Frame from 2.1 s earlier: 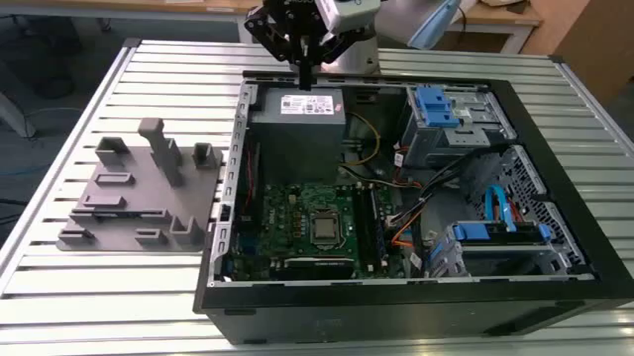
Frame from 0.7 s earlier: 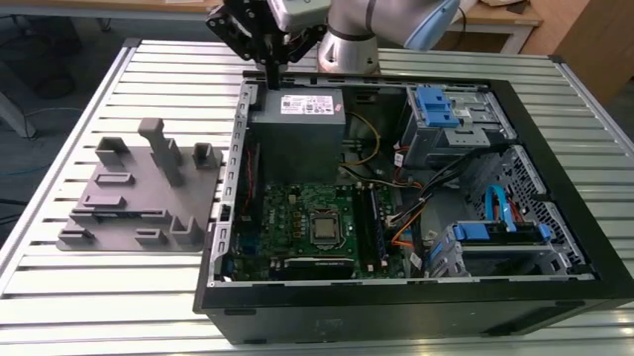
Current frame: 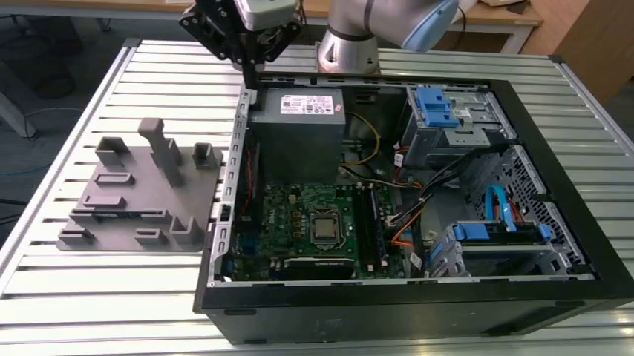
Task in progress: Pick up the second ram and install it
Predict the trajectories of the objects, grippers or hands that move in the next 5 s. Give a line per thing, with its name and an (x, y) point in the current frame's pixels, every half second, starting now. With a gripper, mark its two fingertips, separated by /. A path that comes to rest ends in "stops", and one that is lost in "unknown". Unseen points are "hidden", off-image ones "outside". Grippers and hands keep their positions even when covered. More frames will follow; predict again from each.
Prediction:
gripper: (254, 86)/(254, 86) (243, 86)/(242, 86) (229, 86)/(228, 86) (216, 86)/(215, 86) (203, 86)/(203, 86) (191, 85)/(191, 85) (183, 85)/(182, 85) (175, 85)/(174, 85) (169, 86)/(168, 86) (162, 87)/(161, 87) (153, 88)/(153, 88)

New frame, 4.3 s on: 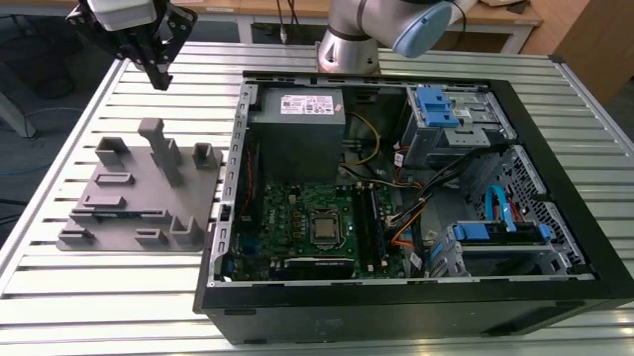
gripper: (165, 86)/(164, 86) (157, 88)/(156, 88) (147, 90)/(146, 90) (135, 94)/(135, 94) (129, 101)/(129, 101) (128, 105)/(128, 105) (128, 105)/(128, 105) (128, 106)/(128, 106) (129, 111)/(128, 111) (129, 116)/(128, 116) (130, 122)/(129, 122)

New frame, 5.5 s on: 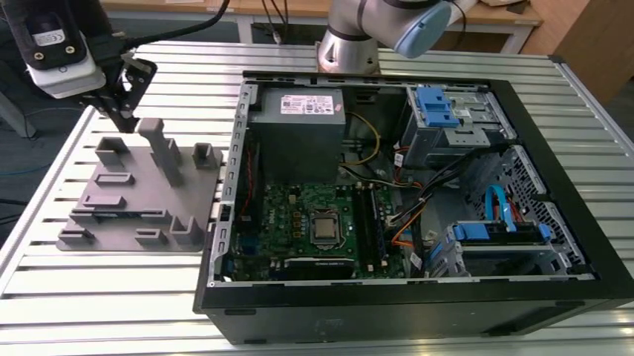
gripper: (132, 129)/(131, 129) (133, 136)/(133, 136) (136, 143)/(135, 142) (137, 149)/(137, 149) (139, 154)/(139, 154) (141, 158)/(140, 158) (142, 162)/(142, 162) (144, 166)/(143, 166) (145, 170)/(145, 170) (147, 175)/(146, 175) (149, 180)/(148, 180)

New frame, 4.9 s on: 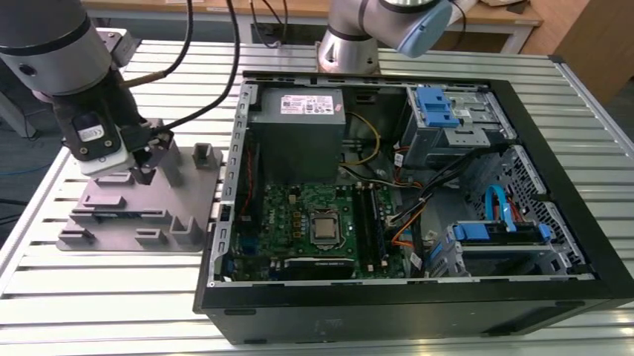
gripper: (148, 179)/(148, 179) (150, 185)/(149, 185) (151, 191)/(151, 191) (142, 193)/(142, 193) (130, 196)/(130, 196) (127, 203)/(127, 203) (120, 207)/(120, 207) stops

